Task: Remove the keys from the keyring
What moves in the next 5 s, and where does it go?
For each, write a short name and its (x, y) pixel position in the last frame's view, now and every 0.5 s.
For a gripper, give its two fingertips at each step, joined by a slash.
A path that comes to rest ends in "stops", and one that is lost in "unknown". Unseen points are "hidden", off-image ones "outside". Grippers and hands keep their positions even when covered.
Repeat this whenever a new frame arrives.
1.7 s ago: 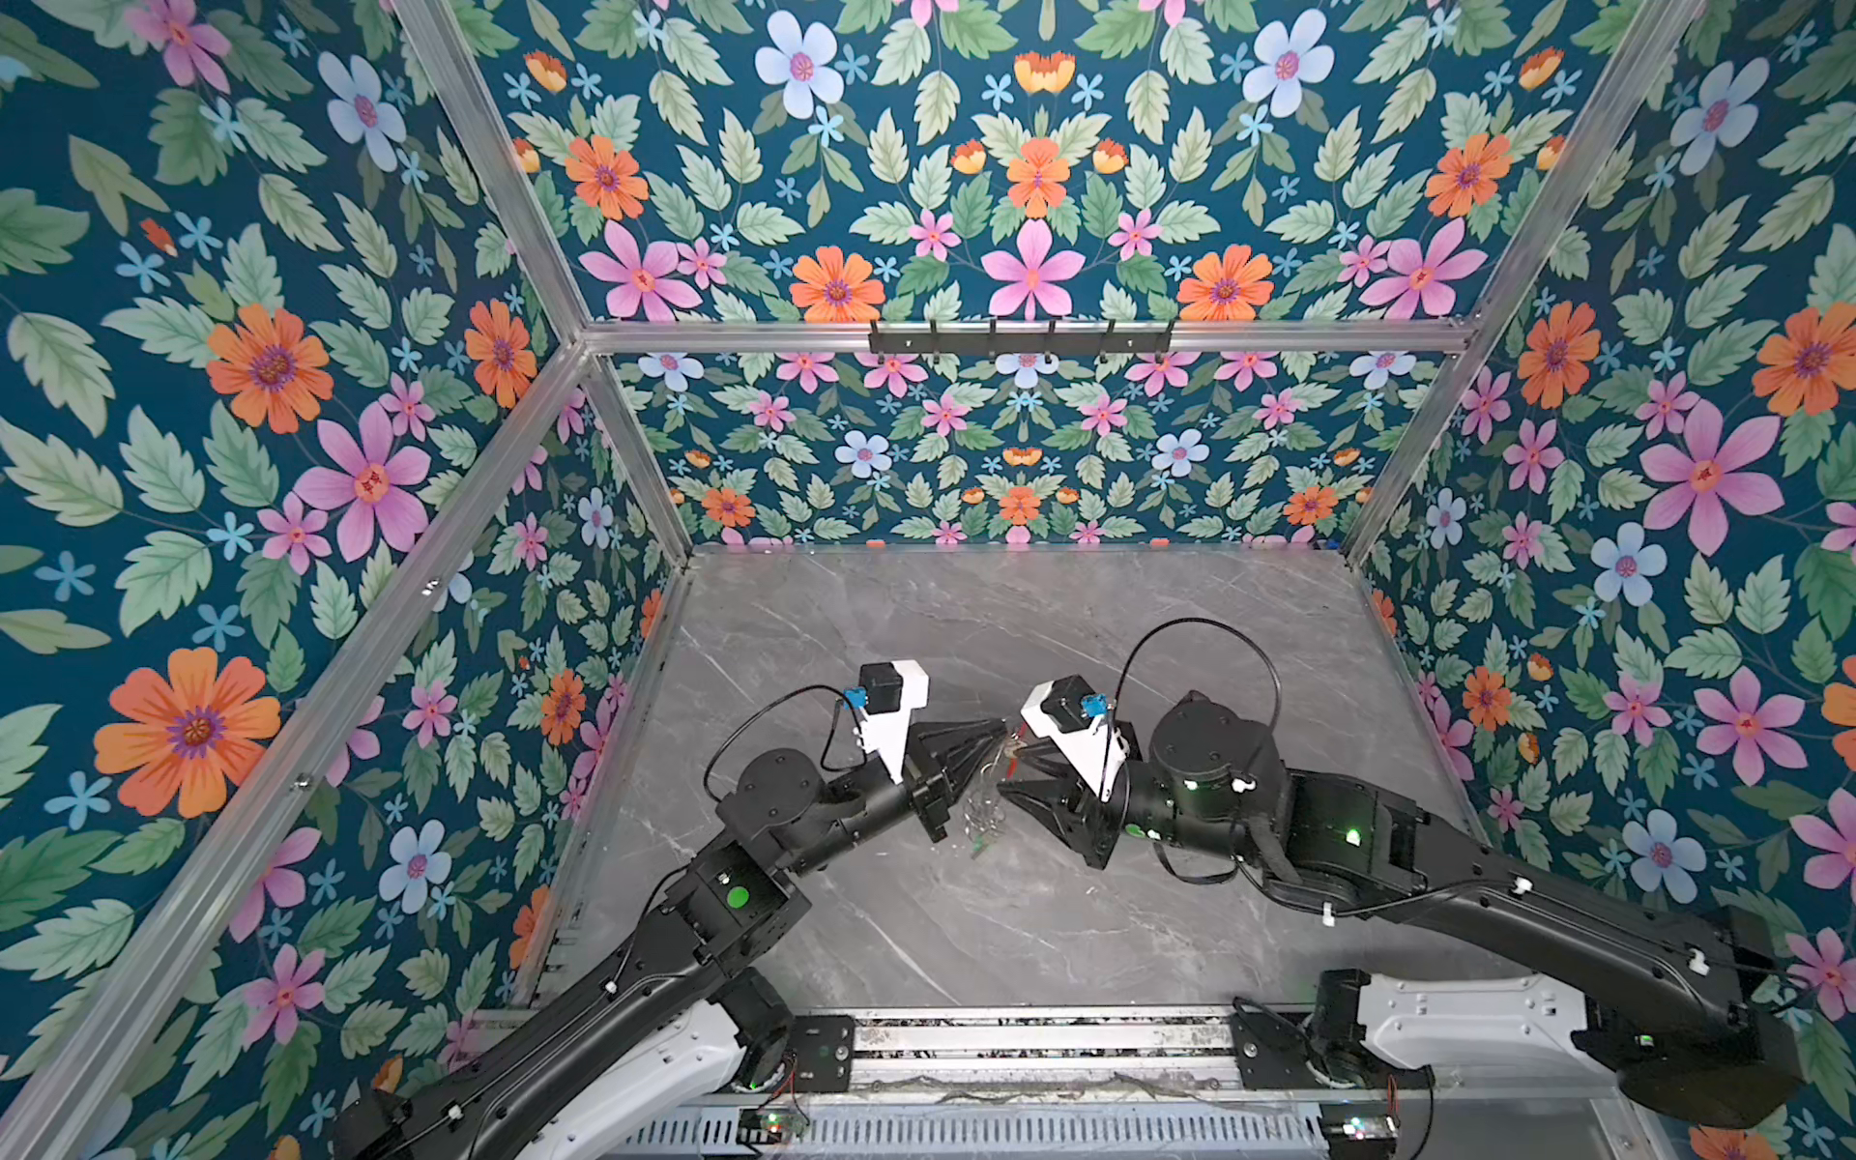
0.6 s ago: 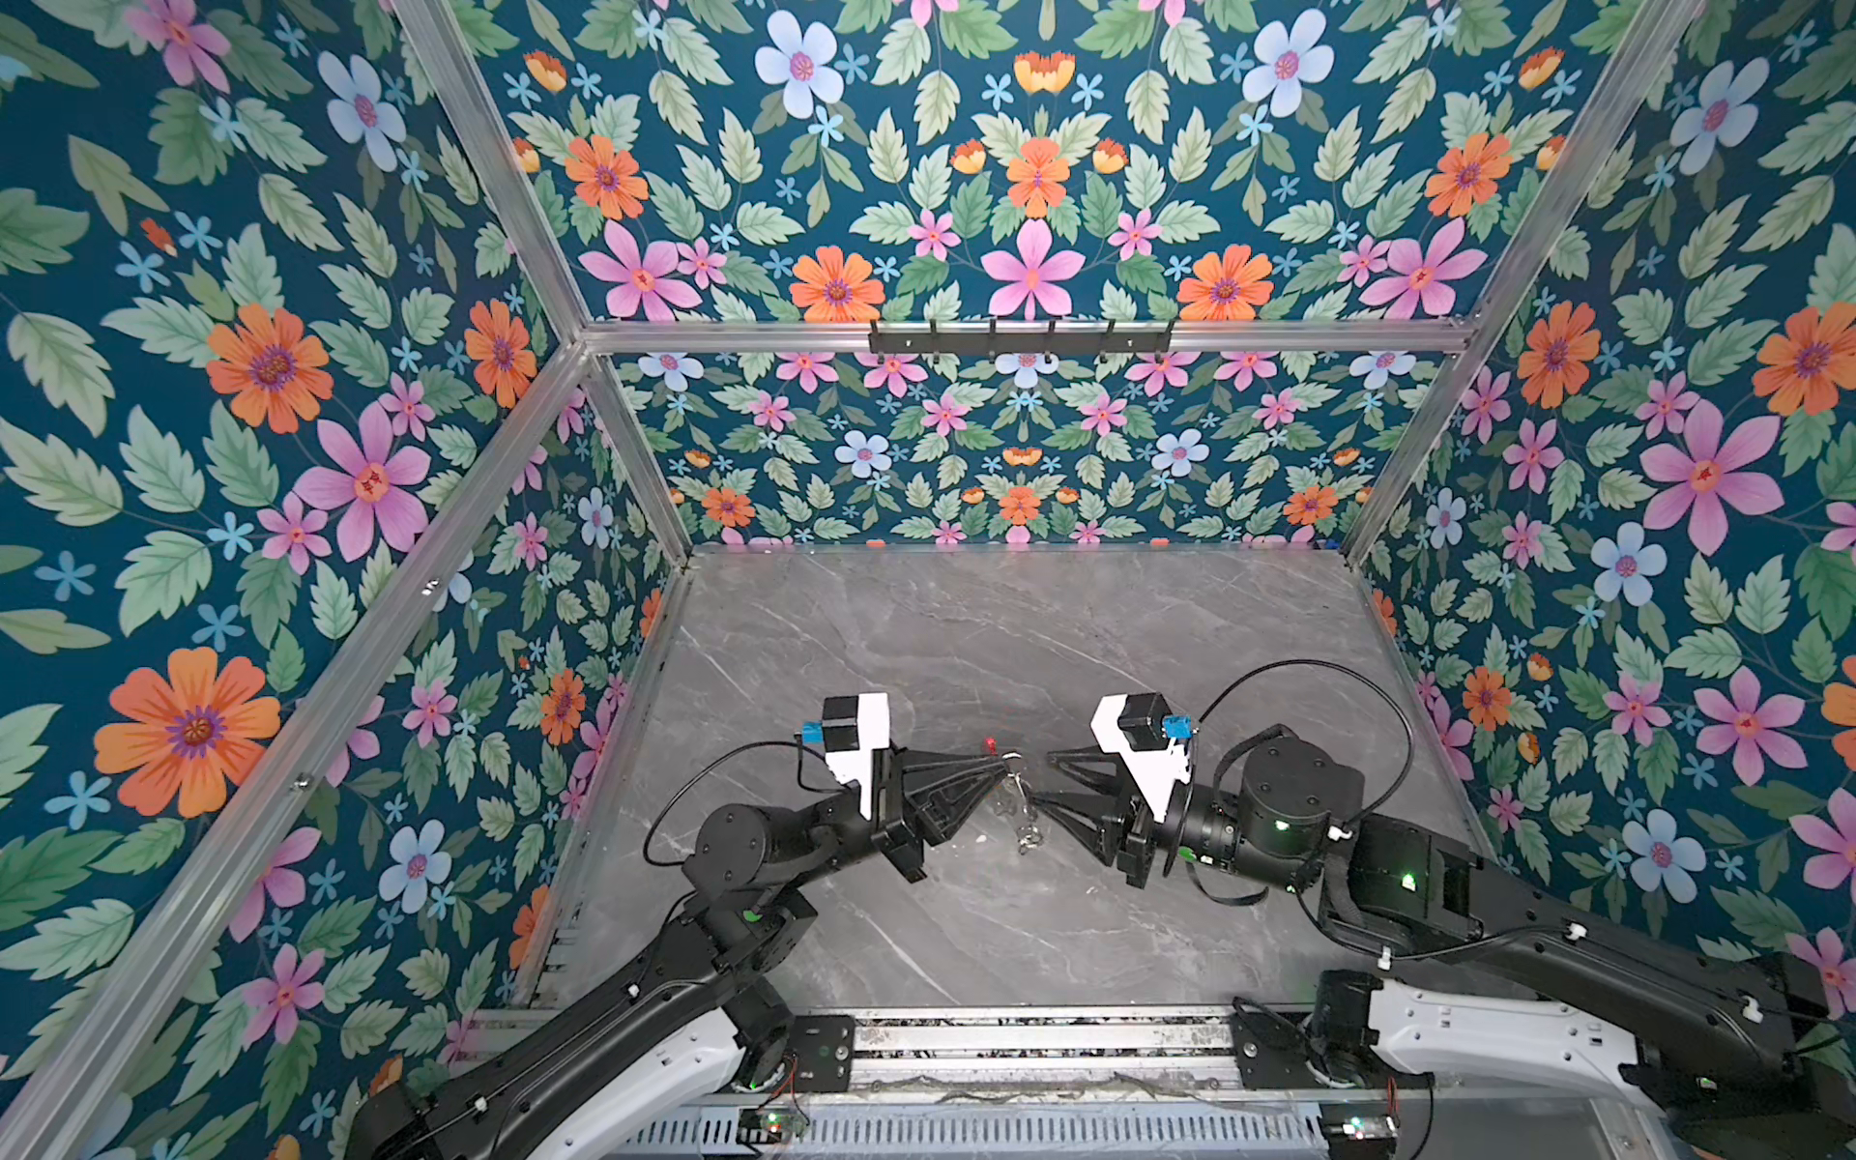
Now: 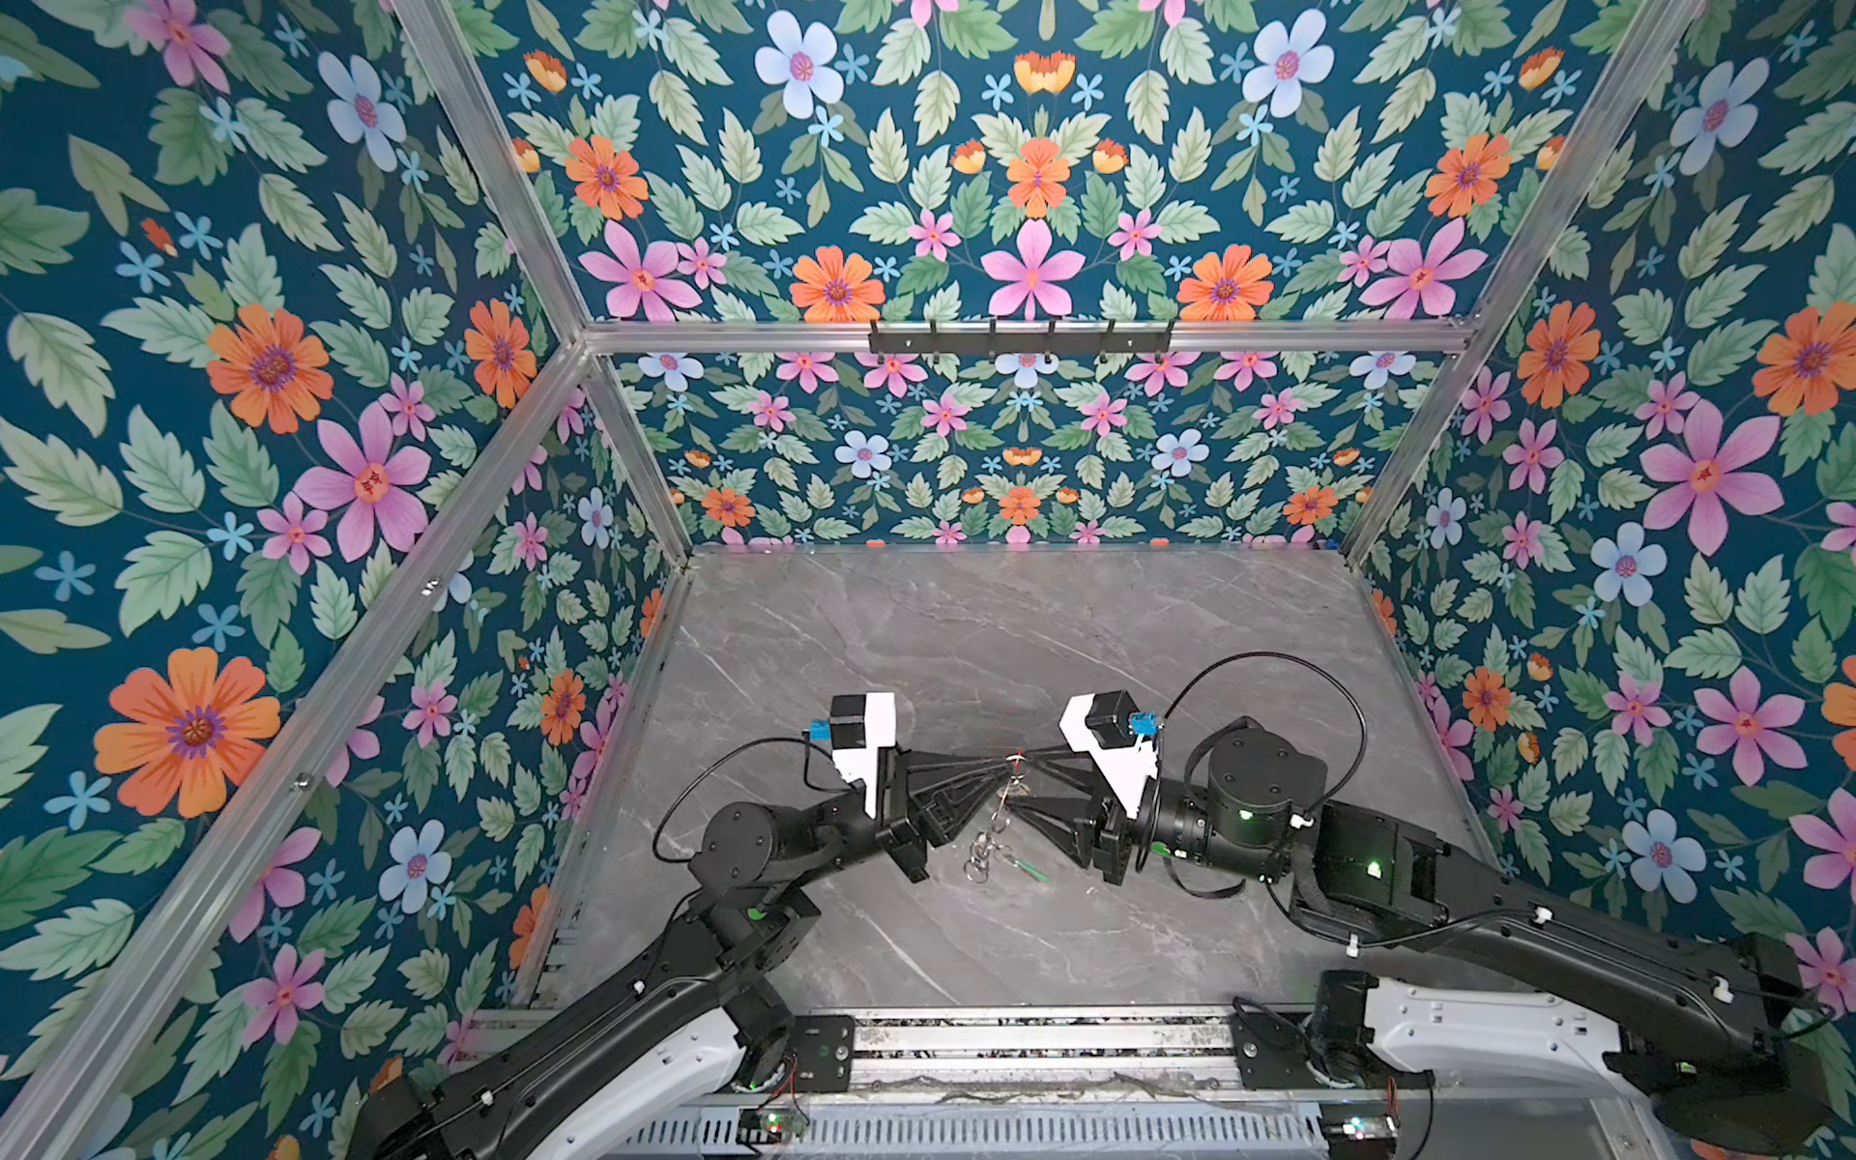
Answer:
metal keyring with colored keys: (995, 824) (1038, 824) (1026, 821) (1028, 835) (1037, 852) (1029, 842) (1010, 840) (1015, 853) (995, 853) (1010, 851) (1023, 868)
robot's left gripper: (1008, 763)/(1008, 764) (1005, 762)/(1005, 763) (1011, 773)/(1011, 774) (1017, 787)/(1017, 788) (1013, 793)/(1013, 793) (1009, 794)/(1009, 795) (1008, 792)/(1008, 793) (1005, 789)/(1005, 790) (1005, 787)/(1005, 788) (1002, 796)/(1002, 797) (1005, 810)/(1005, 811)
robot's right gripper: (1006, 801)/(1025, 761) (1014, 785)/(1017, 778) (1029, 802)/(1030, 799) (1047, 793)/(1048, 791) (1035, 799)/(1036, 796) (1024, 807)/(1024, 805) (1013, 814)/(1014, 812) (1006, 816)/(1006, 814) (1002, 821)/(1002, 818) (1015, 820)/(1015, 818) (1029, 832)/(1029, 829)

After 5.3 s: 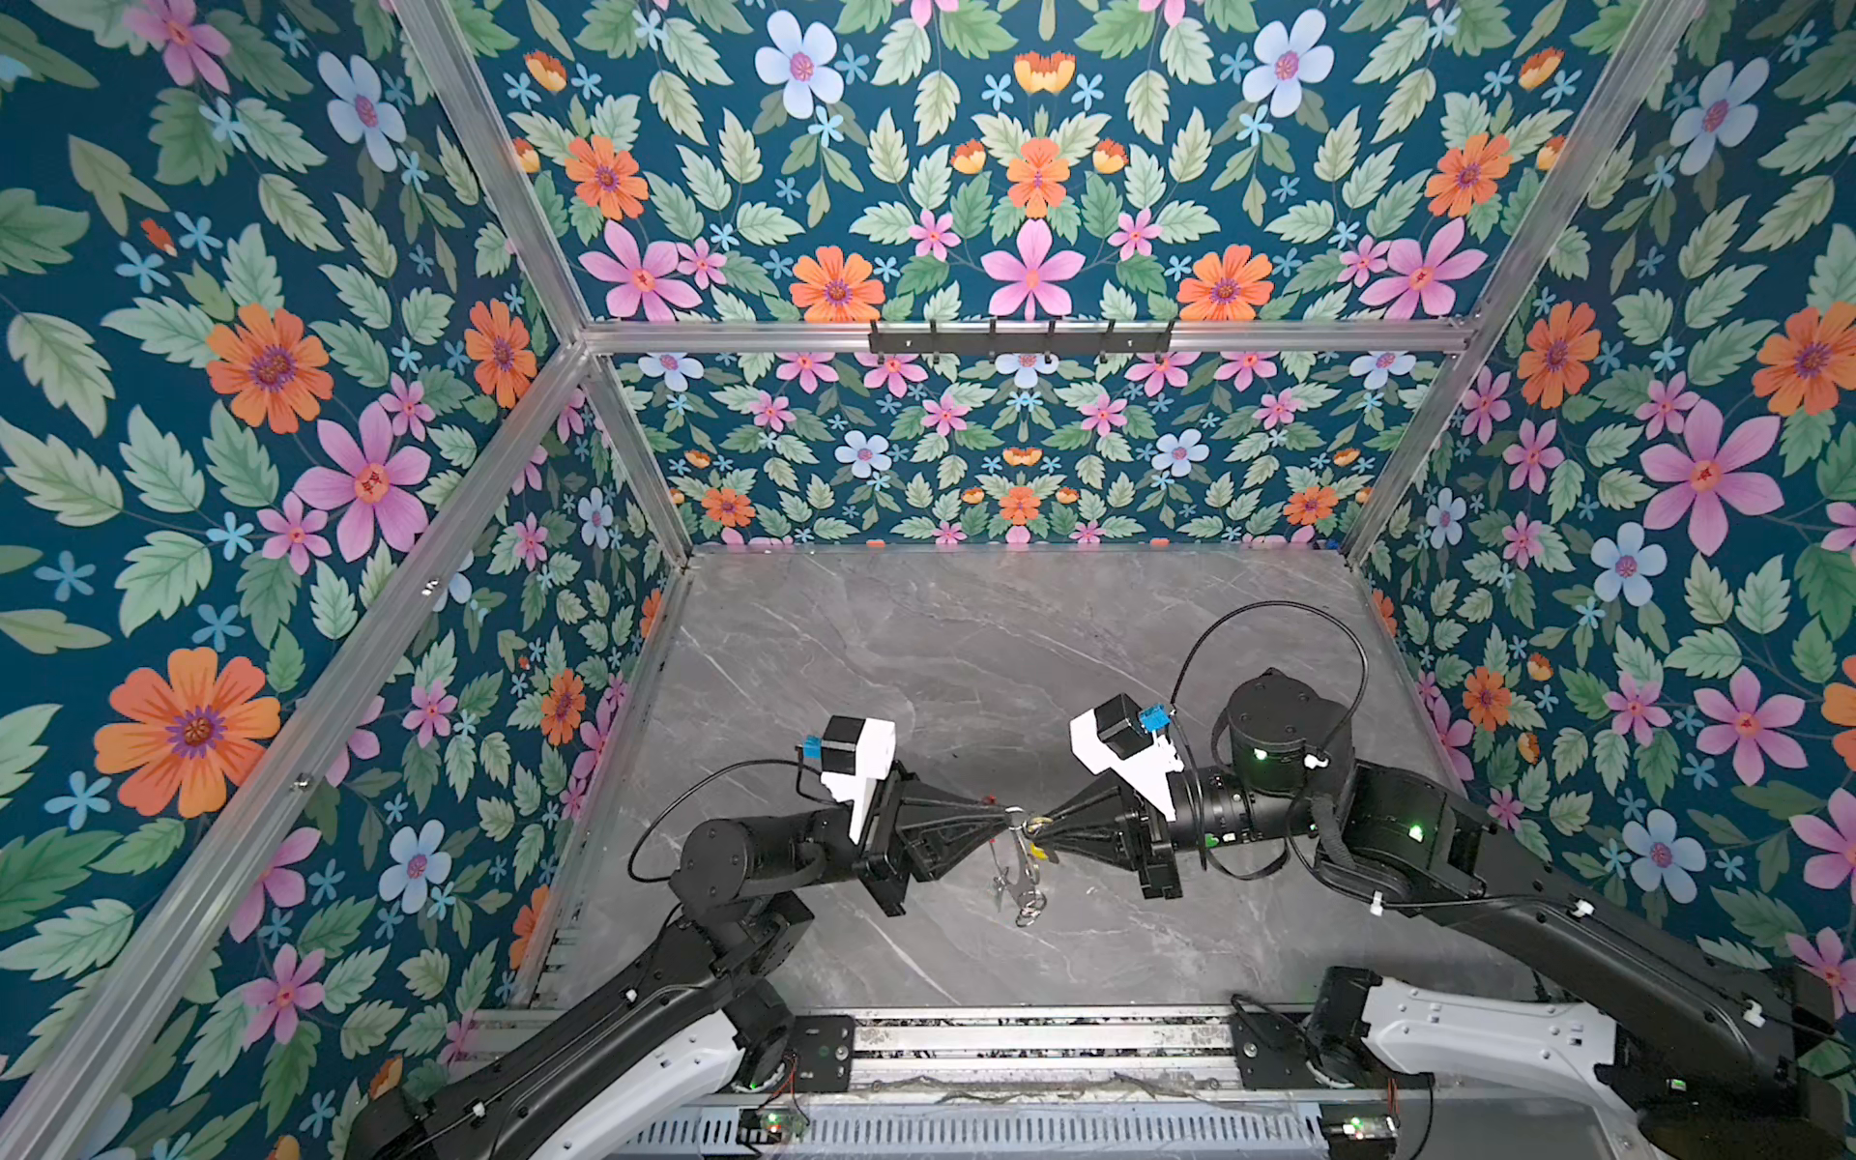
metal keyring with colored keys: (1021, 870) (1019, 872) (1013, 873) (1006, 877) (1001, 879) (1000, 880) (983, 886) (992, 871) (1006, 850) (1020, 832) (1028, 824)
robot's left gripper: (1005, 814)/(1005, 814) (1004, 824)/(1004, 824) (999, 826)/(999, 827) (994, 825)/(993, 826) (986, 824)/(985, 824) (981, 818)/(981, 819) (972, 815)/(972, 816) (955, 803)/(948, 823) (996, 744)/(1007, 778) (1005, 763)/(1019, 802) (1013, 764)/(1025, 797)
robot's right gripper: (1035, 833)/(1035, 830) (1038, 831)/(1038, 829) (1035, 838)/(1034, 836) (1018, 844)/(1017, 841) (1001, 848)/(1000, 846) (989, 848)/(989, 845) (977, 849)/(977, 846) (1007, 834)/(1007, 832) (1036, 804)/(1036, 801) stops

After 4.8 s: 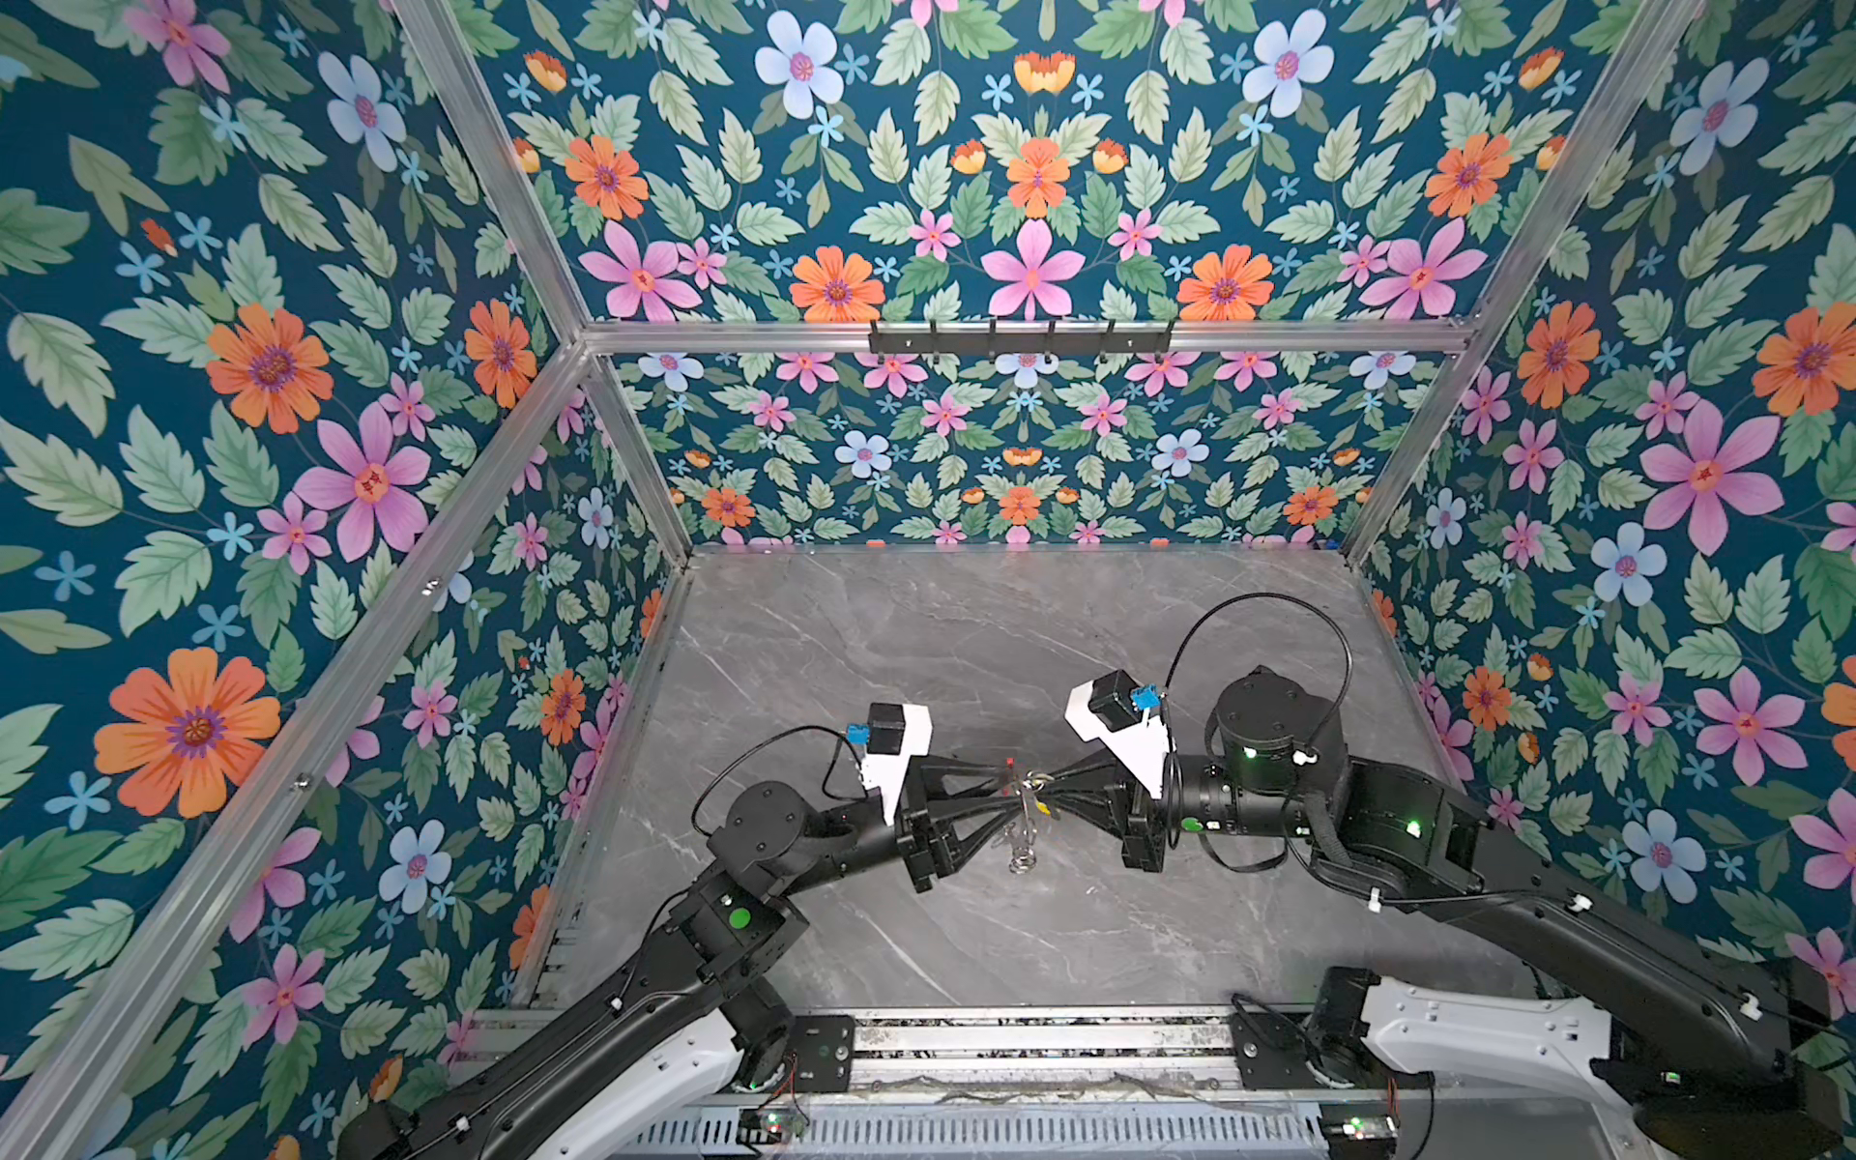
robot's left gripper: (1011, 773)/(1020, 801) (1021, 774)/(1028, 796) (1022, 794)/(1023, 795) (1020, 792)/(1020, 793) (1018, 782)/(1019, 782) (1026, 777)/(1028, 786) (1024, 783)/(1025, 789) (1004, 755)/(1015, 781) (989, 740)/(1006, 769) (1001, 744)/(1023, 783) (1016, 746)/(1038, 779)

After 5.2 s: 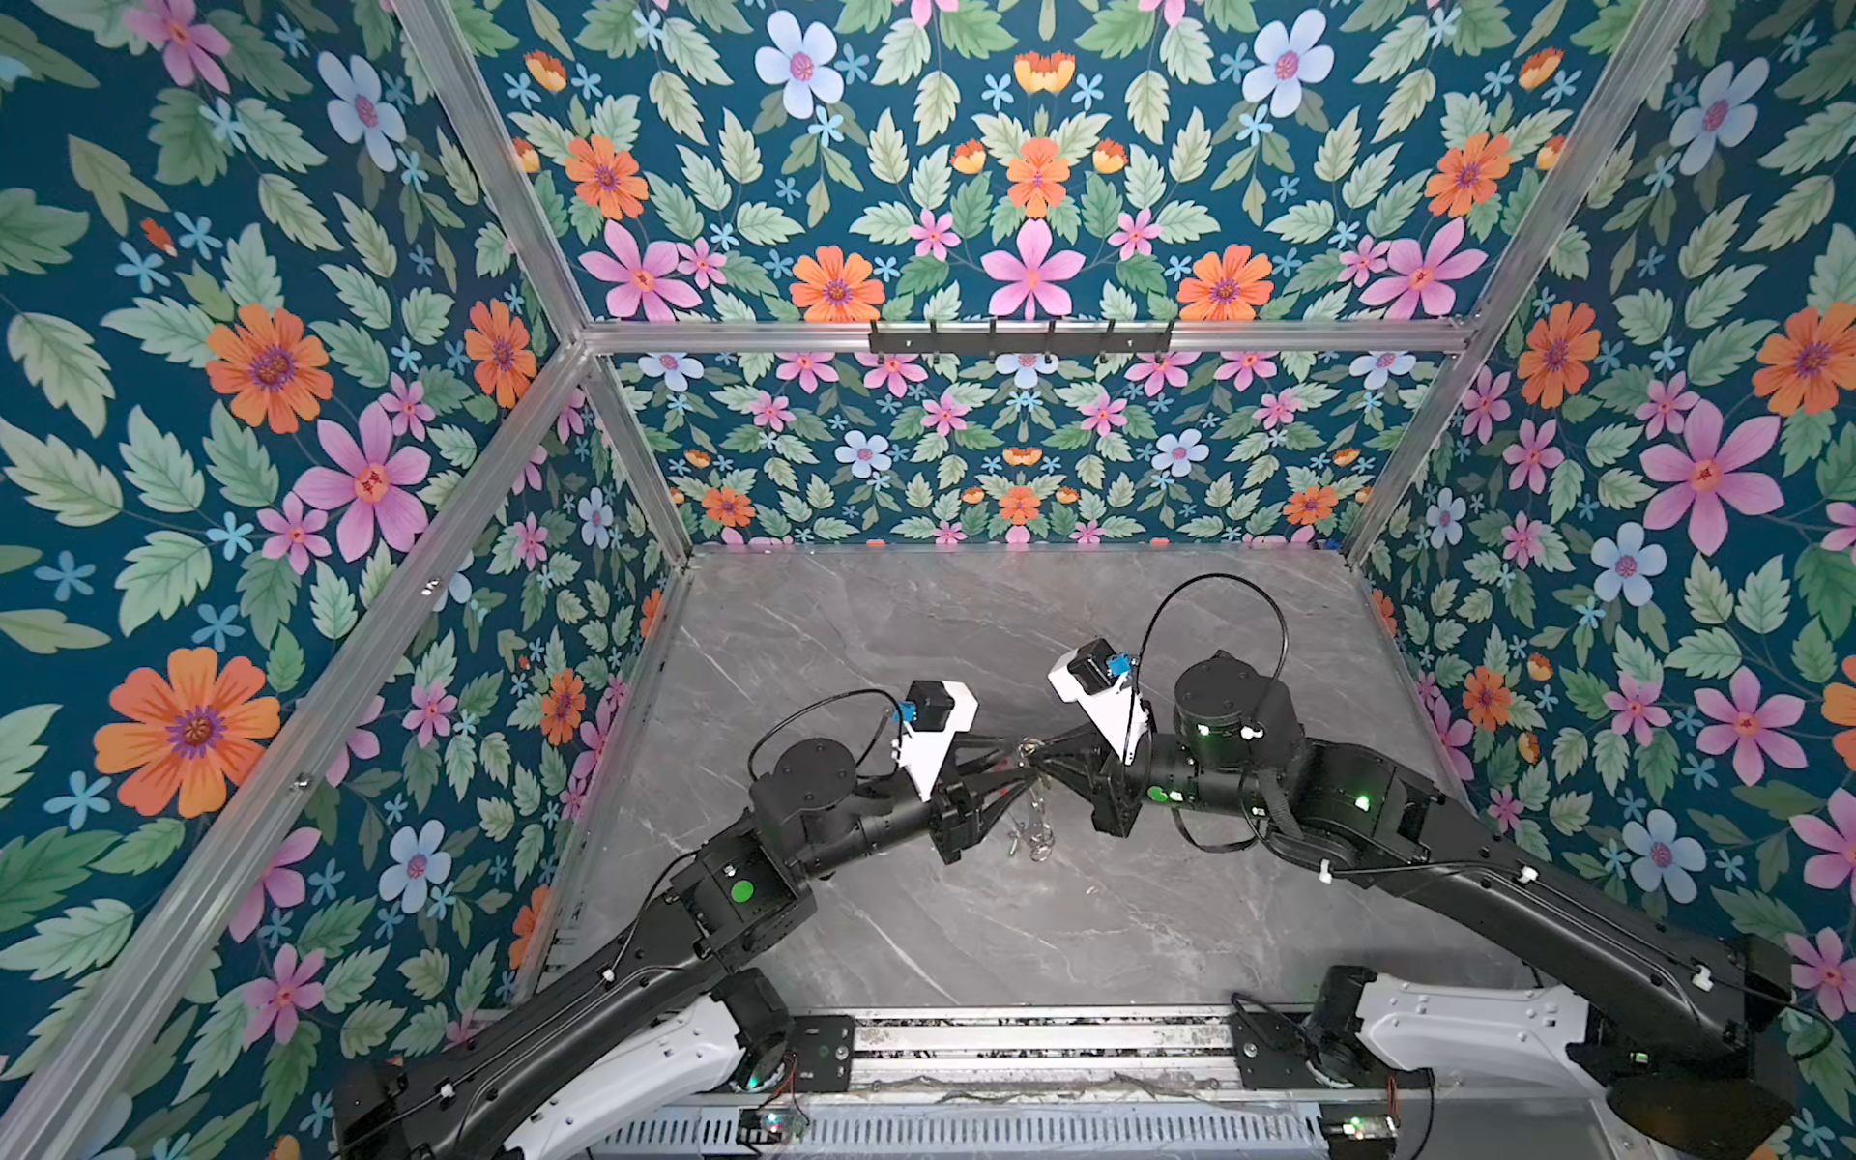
metal keyring with colored keys: (1030, 803) (1015, 806) (1025, 804) (1014, 798) (1018, 812) (1029, 812) (1027, 814) (1020, 815) (1013, 824) (1033, 824) (1038, 849)
robot's right gripper: (1031, 757)/(1032, 755) (1032, 755)/(1033, 753) (1036, 756)/(1037, 754) (1038, 757)/(1039, 756) (1037, 783)/(1038, 781) (1037, 810)/(1046, 786) (1049, 777)/(1058, 743) (1030, 781)/(1029, 766) (1031, 771)/(1031, 770) (1048, 780)/(1048, 779) (1054, 806)/(1054, 804)

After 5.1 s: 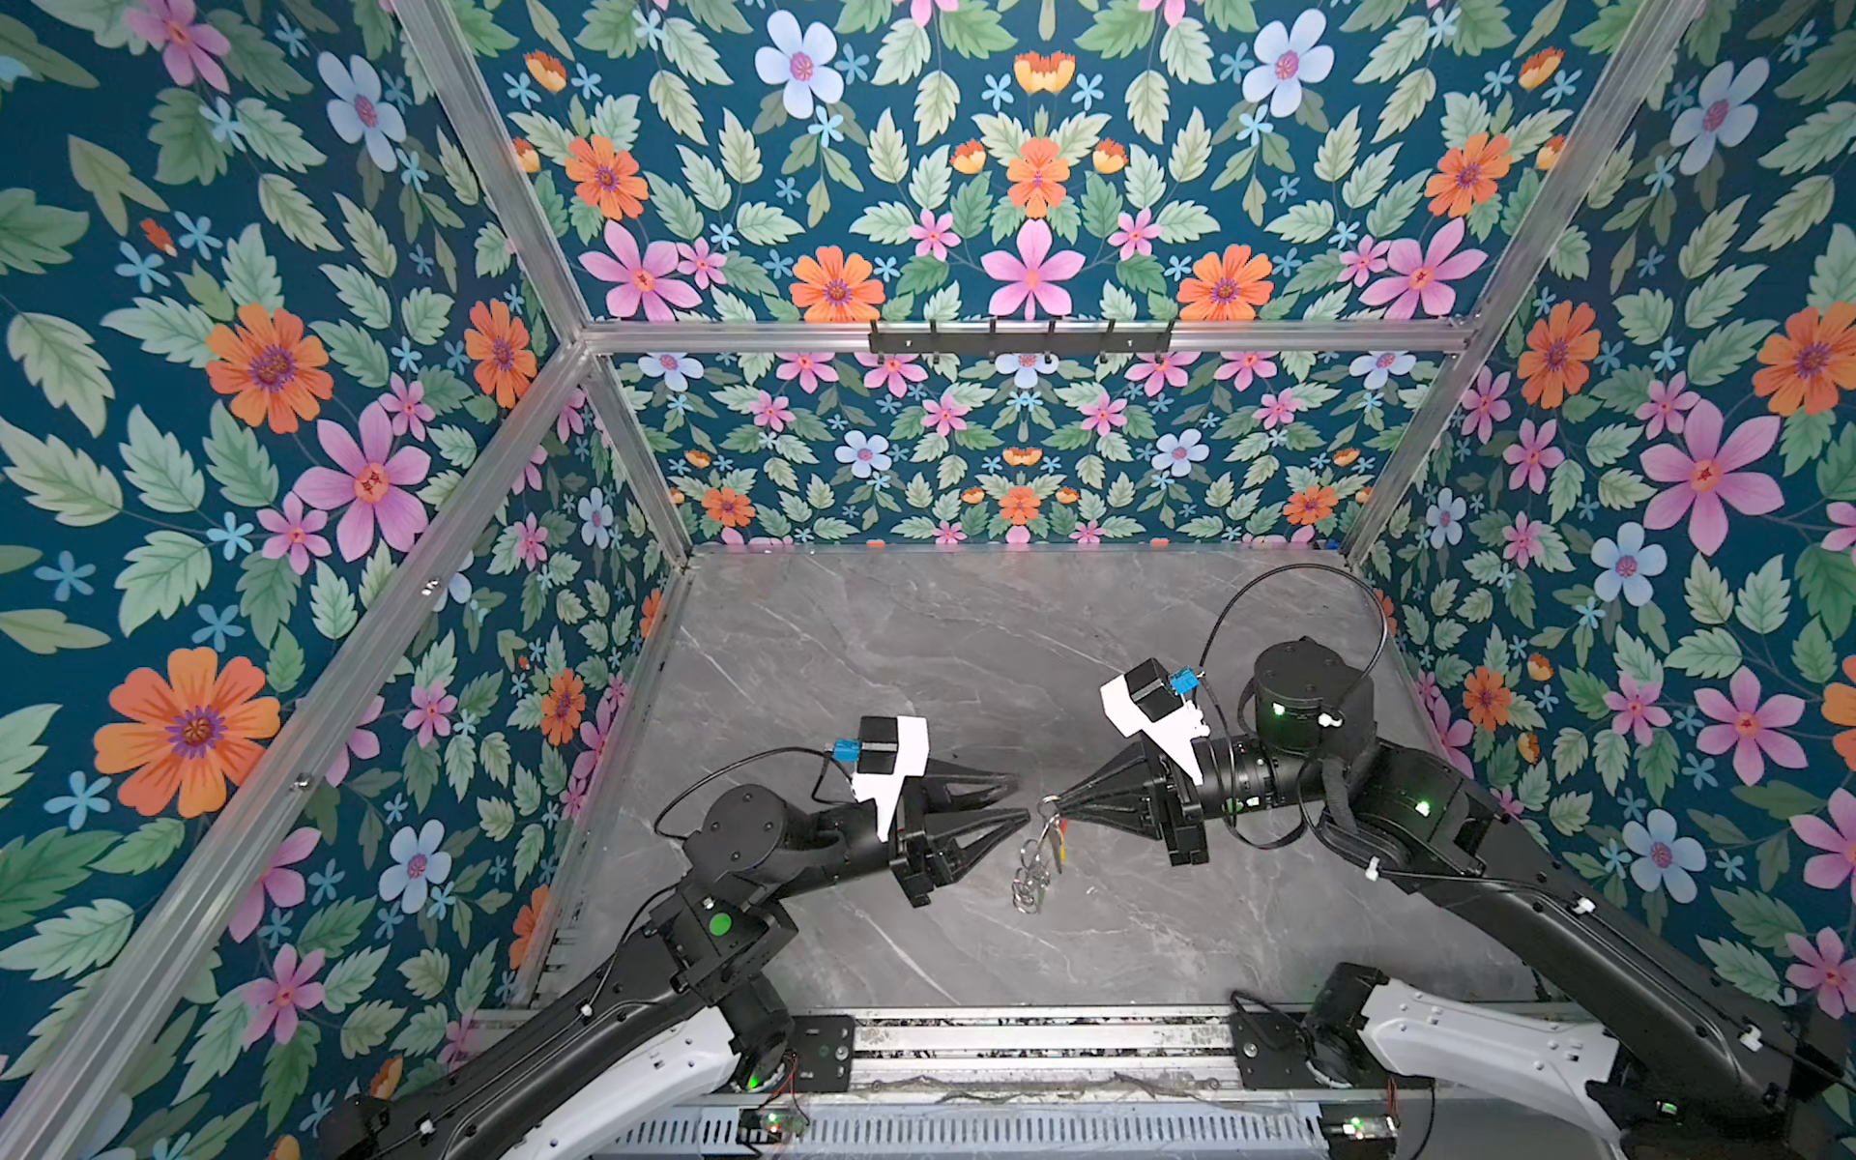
robot's left gripper: (1021, 781)/(1028, 812) (1029, 801)/(1031, 836) (1043, 809)/(1043, 844) (1041, 804)/(1042, 837) (1035, 777)/(1045, 805) (1035, 776)/(1044, 798) (1041, 773)/(1050, 793) (1038, 769)/(1049, 794) (1050, 782)/(1052, 790) stops
robot's right gripper: (1060, 807)/(1059, 806) (1067, 831)/(1066, 829) (1061, 824)/(1061, 823) (1055, 813)/(1055, 811) (1053, 786)/(1053, 785) (1056, 783)/(1057, 782) (1057, 782)/(1057, 781) (1057, 784)/(1057, 782) (1057, 782)/(1057, 781) (1055, 780)/(1058, 770) (1068, 747)/(1074, 724)

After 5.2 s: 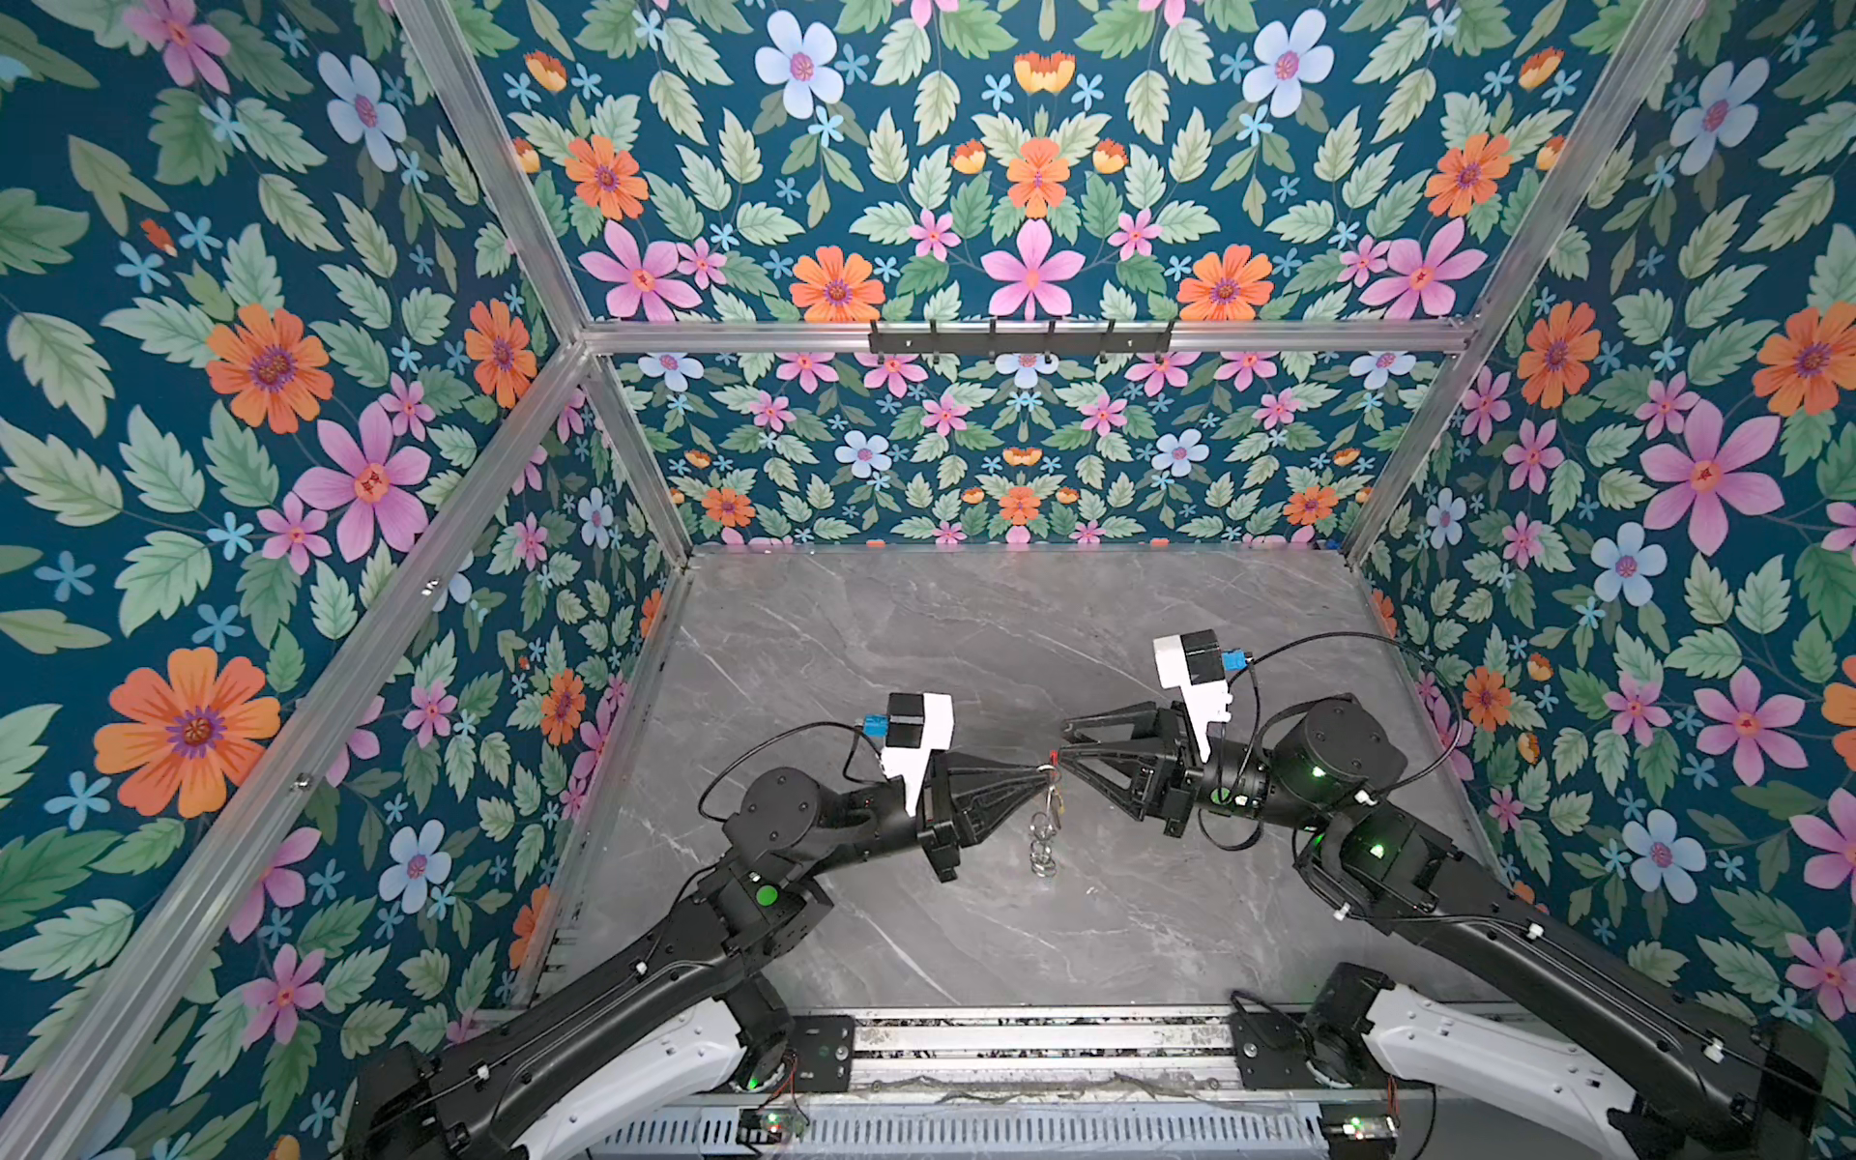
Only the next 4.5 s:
robot's left gripper: (1046, 775)/(1046, 775) (1041, 767)/(1041, 768) (1039, 762)/(1039, 765) (1026, 749)/(1037, 778) (1044, 770)/(1051, 789) (1054, 785)/(1058, 794) (1057, 788)/(1059, 791) (1060, 787)/(1060, 788) (1048, 763)/(1048, 763) (1038, 736)/(1038, 736)
robot's right gripper: (1060, 753)/(1062, 729) (1049, 775)/(1048, 760) (1046, 762)/(1046, 761) (1055, 766)/(1055, 765) (1062, 777)/(1062, 776) (1063, 781)/(1063, 780) (1061, 781)/(1061, 780) (1062, 781)/(1062, 780) (1071, 793)/(1091, 747) (1041, 792)/(1067, 749)

